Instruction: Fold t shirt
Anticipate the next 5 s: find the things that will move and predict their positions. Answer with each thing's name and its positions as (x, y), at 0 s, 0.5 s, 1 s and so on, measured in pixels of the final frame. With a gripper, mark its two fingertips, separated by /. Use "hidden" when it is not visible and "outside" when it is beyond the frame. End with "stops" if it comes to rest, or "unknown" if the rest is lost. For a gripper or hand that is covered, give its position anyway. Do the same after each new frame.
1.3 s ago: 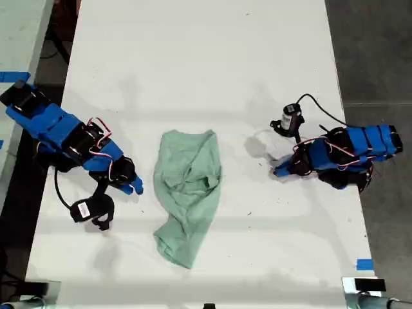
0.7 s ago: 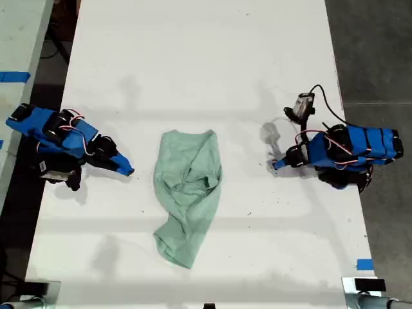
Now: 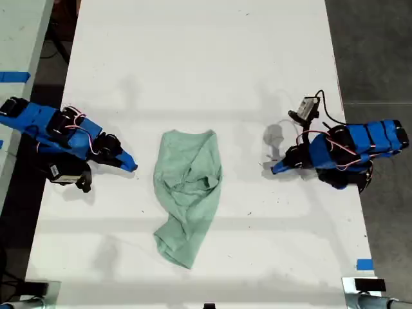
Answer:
robot's left gripper: (133, 171)/(133, 171) (172, 203)/(179, 207) (163, 234)/(169, 242) (162, 232)/(169, 239) (166, 231)/(173, 238) (171, 229)/(178, 236) (176, 228)/(176, 228) (179, 230)/(179, 230) stops
robot's right gripper: (275, 172)/(274, 172) (223, 203)/(214, 208) (200, 239)/(190, 248) (197, 245)/(188, 254) (212, 224)/(201, 230) (217, 219)/(215, 220) (223, 218)/(222, 219) (213, 237)/(198, 247) (216, 237)/(207, 243) (235, 217)/(224, 223) (228, 223)/(214, 230)

